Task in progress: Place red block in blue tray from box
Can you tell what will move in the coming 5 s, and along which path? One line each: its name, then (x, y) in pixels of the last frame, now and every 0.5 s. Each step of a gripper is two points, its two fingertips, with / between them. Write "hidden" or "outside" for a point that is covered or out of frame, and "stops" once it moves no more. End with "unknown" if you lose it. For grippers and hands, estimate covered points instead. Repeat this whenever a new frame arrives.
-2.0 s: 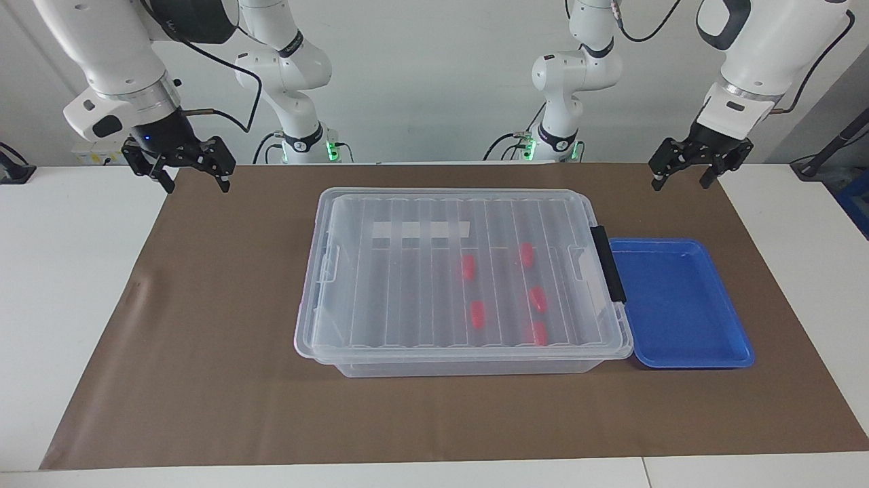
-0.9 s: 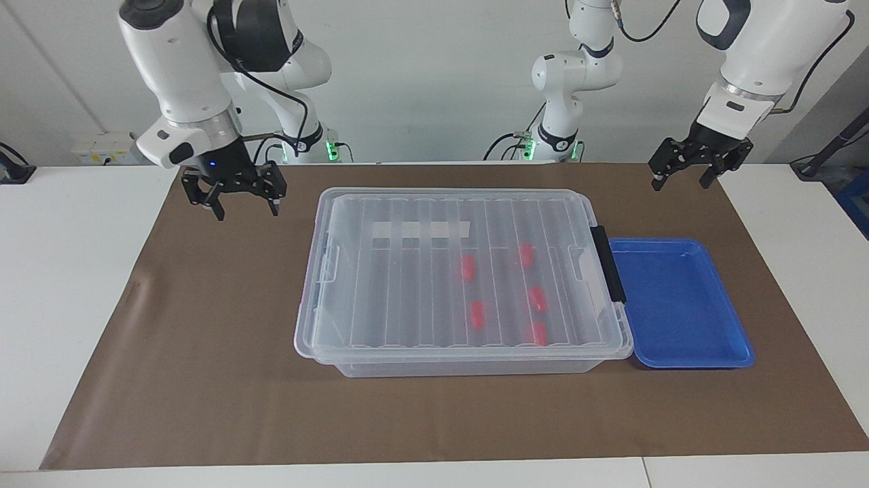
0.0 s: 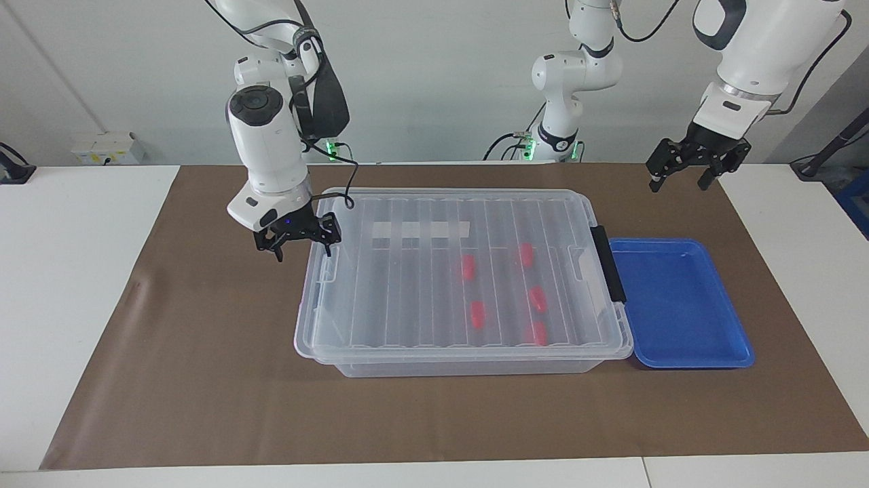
clear plastic box lid: (458, 268) (457, 268) (442, 268) (427, 268) (413, 269) (399, 270) (386, 270) (376, 270) (368, 270) (360, 270) (355, 271)
robot's left gripper: (657, 188)/(702, 186) (656, 188)/(701, 186) (657, 188)/(702, 186) (656, 188)/(701, 186) (658, 197)/(697, 189) (642, 216)/(669, 200) (594, 236)/(621, 218) (575, 264)/(602, 246) (558, 277)/(586, 260) (542, 284)/(572, 269) (526, 298)/(558, 284)
robot's right gripper: (283, 259)/(327, 254) (274, 263)/(318, 260) (258, 265)/(304, 263) (242, 266)/(288, 266) (229, 267)/(275, 268) (215, 267)/(261, 269) (201, 267)/(248, 270) (192, 266)/(239, 270) (184, 266)/(232, 270) (175, 265)/(224, 270) (169, 264)/(218, 270)

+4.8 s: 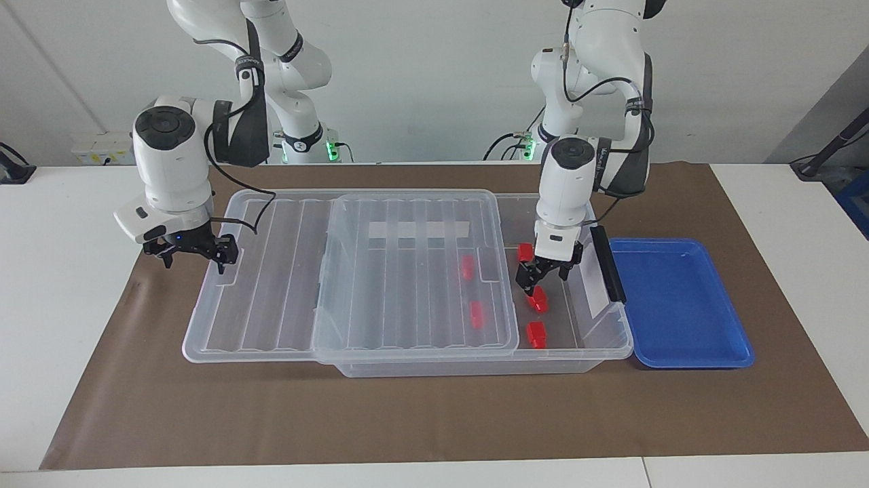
red block: (536, 298) (536, 298) (536, 298) (541, 298) (553, 291) (577, 268) (627, 236) (670, 241) (691, 260) (680, 284) (668, 298)
robot's left gripper: (531, 294)/(562, 279) (518, 302)/(550, 290) (517, 301)/(548, 290) (528, 300)/(540, 295) (541, 293)/(553, 286) (563, 270)/(575, 262) (605, 234)/(618, 228) (682, 215)/(698, 214) (679, 258)/(695, 259) (667, 283)/(682, 283) (658, 297)/(672, 298)
robot's right gripper: (170, 264)/(219, 270) (166, 264)/(216, 270) (166, 264)/(215, 270) (166, 250)/(216, 257) (164, 205)/(214, 211) (172, 186)/(222, 191) (172, 186)/(221, 190) (172, 186)/(222, 190) (171, 188)/(216, 192) (161, 222)/(166, 222) (169, 266)/(170, 266)

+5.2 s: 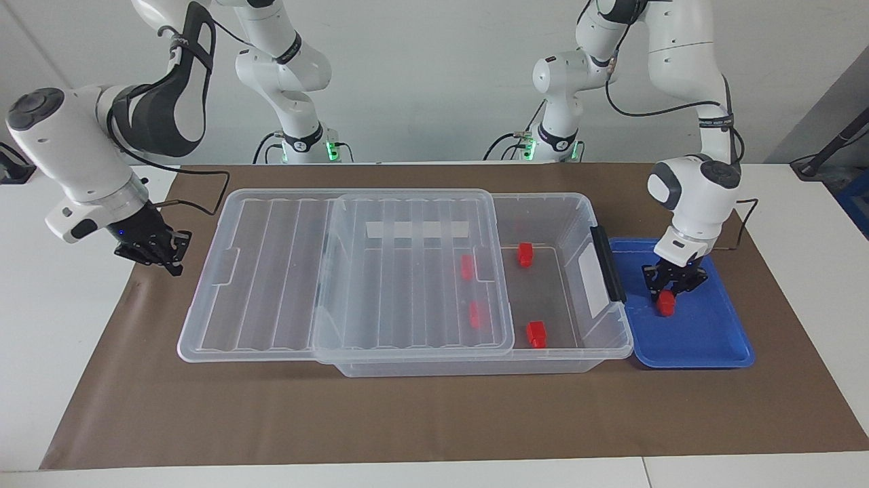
clear plastic box lid: (352, 271) (352, 271) (353, 271) (362, 271) (388, 269) (421, 269) (441, 268) (446, 268) (457, 268) stops
robot's left gripper: (657, 300)/(671, 301) (650, 298)/(682, 299) (668, 275)/(708, 275) (692, 216)/(736, 214) (683, 172)/(728, 171) (673, 171)/(719, 170) stops
robot's right gripper: (178, 272)/(178, 272) (183, 279)/(184, 279) (195, 281)/(195, 281) (209, 282)/(209, 282) (235, 284)/(235, 284) (269, 282)/(270, 282) (288, 280)/(288, 280) (292, 279)/(292, 279) (304, 278)/(305, 278) (305, 278)/(305, 278) (259, 268)/(261, 268)

